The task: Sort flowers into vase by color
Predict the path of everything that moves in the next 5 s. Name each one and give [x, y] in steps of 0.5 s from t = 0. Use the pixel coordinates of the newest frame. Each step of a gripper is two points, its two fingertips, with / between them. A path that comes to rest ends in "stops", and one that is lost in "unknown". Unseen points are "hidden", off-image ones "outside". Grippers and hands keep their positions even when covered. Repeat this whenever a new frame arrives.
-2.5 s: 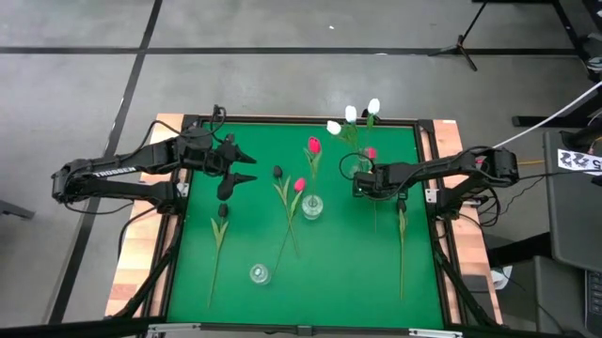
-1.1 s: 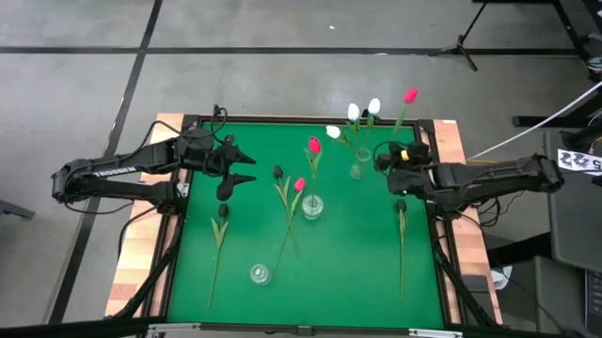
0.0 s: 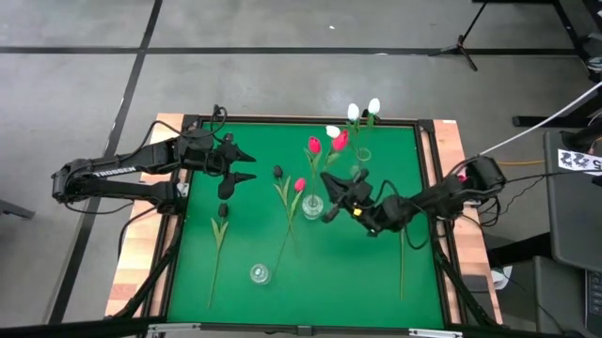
pink tulip: [330, 161] [324, 164] [319, 168] [315, 171] [313, 173] stops
robot's left gripper: [255, 161]/[256, 176] [255, 162]/[256, 176] [255, 161]/[256, 175] [255, 160]/[256, 175] [255, 160]/[256, 175] [255, 161]/[256, 175] [266, 194]/[260, 209] [282, 197]/[284, 209] [292, 205]/[295, 217] [293, 204]/[298, 215] [292, 203]/[295, 212]
robot's right gripper: [322, 175]/[322, 175] [320, 180]/[320, 180] [316, 178]/[316, 178] [313, 182]/[313, 182] [313, 184]/[313, 184] [307, 191]/[313, 184] [306, 192]/[313, 182] [308, 195]/[315, 185] [310, 208]/[316, 196] stops

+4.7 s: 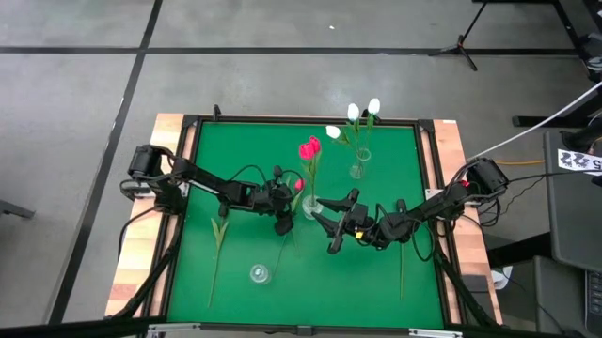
pink tulip: [290, 220] [288, 219] [294, 198] [293, 179] [286, 170] [286, 173] [287, 174] [285, 173] [283, 172] [282, 169] [284, 156]
black tulip: [286, 205] [286, 205] [282, 196] [277, 182] [275, 178] [275, 186] [276, 188] [275, 188] [275, 188] [274, 188] [270, 188]
robot's left gripper: [291, 202]/[296, 214] [293, 206]/[294, 210] [295, 200]/[295, 200] [294, 176]/[295, 176] [284, 148]/[285, 148] [282, 153]/[282, 154] [290, 174]/[294, 180] [286, 173]/[295, 180] [283, 175]/[292, 181] [286, 179]/[287, 179] [285, 168]/[285, 168]

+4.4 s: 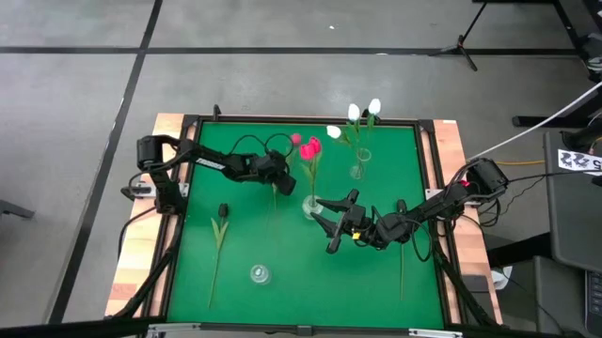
pink tulip: [281, 172] [283, 159] [283, 152] [277, 165] stops
black tulip: [275, 188] [270, 188] [267, 189] [267, 189] [267, 189] [267, 189] [266, 188] [264, 187] [262, 185] stops
robot's left gripper: [286, 178]/[287, 179] [285, 172]/[285, 172] [282, 147]/[282, 147] [271, 135]/[271, 135] [269, 154]/[271, 162] [267, 164]/[270, 175] [267, 170]/[269, 180] [265, 173]/[265, 173] [269, 167]/[269, 168] [267, 161]/[268, 163] [259, 164]/[263, 173]

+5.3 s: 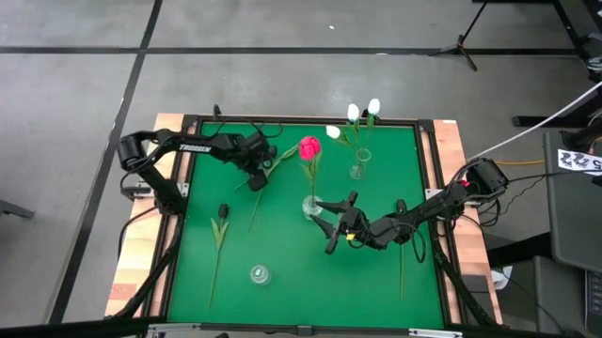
pink tulip: [277, 162] [276, 160] [276, 141] [270, 111] [255, 97] [260, 113] [274, 126] [276, 109] [272, 122] [277, 131] [276, 144]
robot's left gripper: [258, 168]/[262, 177] [259, 171]/[260, 171] [260, 161]/[260, 161] [249, 139]/[249, 139] [247, 143]/[247, 143] [254, 155]/[254, 155] [272, 156]/[272, 156] [277, 155]/[277, 155] [276, 154]/[276, 154] [281, 157]/[281, 157] [281, 158]/[282, 161]
robot's right gripper: [310, 215]/[316, 203] [310, 215]/[316, 203] [310, 215]/[316, 204] [309, 210]/[315, 199] [282, 193]/[286, 180] [271, 163]/[275, 146] [270, 162]/[274, 145] [271, 156]/[275, 139] [271, 153]/[276, 136] [271, 149]/[274, 137] [272, 148]/[272, 147]

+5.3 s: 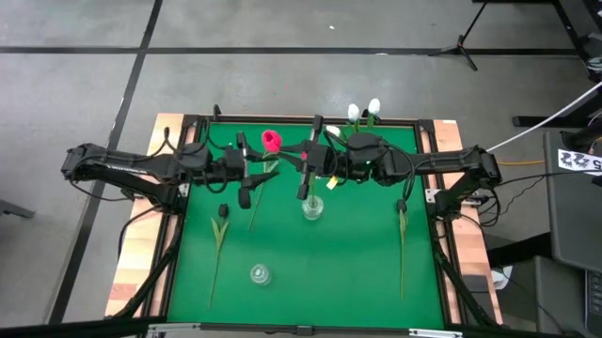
pink tulip: [274, 152] [297, 164] [319, 176] [340, 182] [348, 172] [333, 172] [324, 174] [319, 181] stops
robot's left gripper: [277, 159]/[278, 172] [255, 145]/[258, 162] [254, 147]/[258, 163] [254, 147]/[258, 163] [254, 148]/[258, 163] [254, 149]/[258, 164] [254, 149]/[258, 164] [254, 149]/[258, 164] [254, 152]/[258, 166] stops
robot's right gripper: [272, 148]/[272, 147] [292, 137]/[292, 136] [344, 165]/[344, 164] [331, 196]/[331, 195] [336, 184]/[336, 184] [322, 181]/[322, 181] [315, 185]/[315, 185] [312, 190]/[313, 189] [310, 195]/[315, 185] [312, 192]/[319, 181] [313, 194]/[320, 184]

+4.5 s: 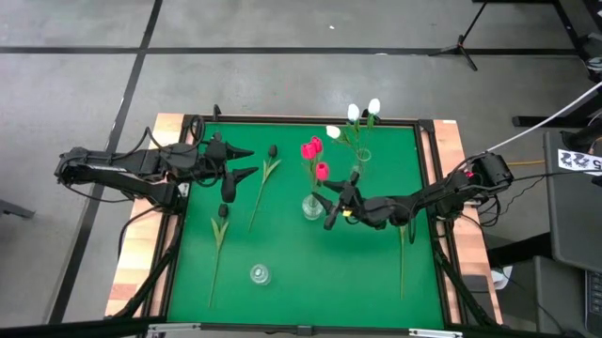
pink tulip: [319, 182] [319, 177] [319, 173] stops
black tulip: [402, 241] [402, 241] [402, 241] [402, 241] [402, 241] [402, 241] [401, 240] [392, 232] [359, 217] [315, 213] [290, 234]
robot's right gripper: [312, 192]/[319, 181] [313, 194]/[320, 184] [325, 196]/[331, 186] [360, 223]/[367, 218] [389, 235]/[399, 230] [403, 238]/[414, 233] [397, 242]/[407, 237] [399, 239]/[400, 238] [360, 228]/[360, 227] [312, 216]/[312, 216] [269, 234]/[269, 234]

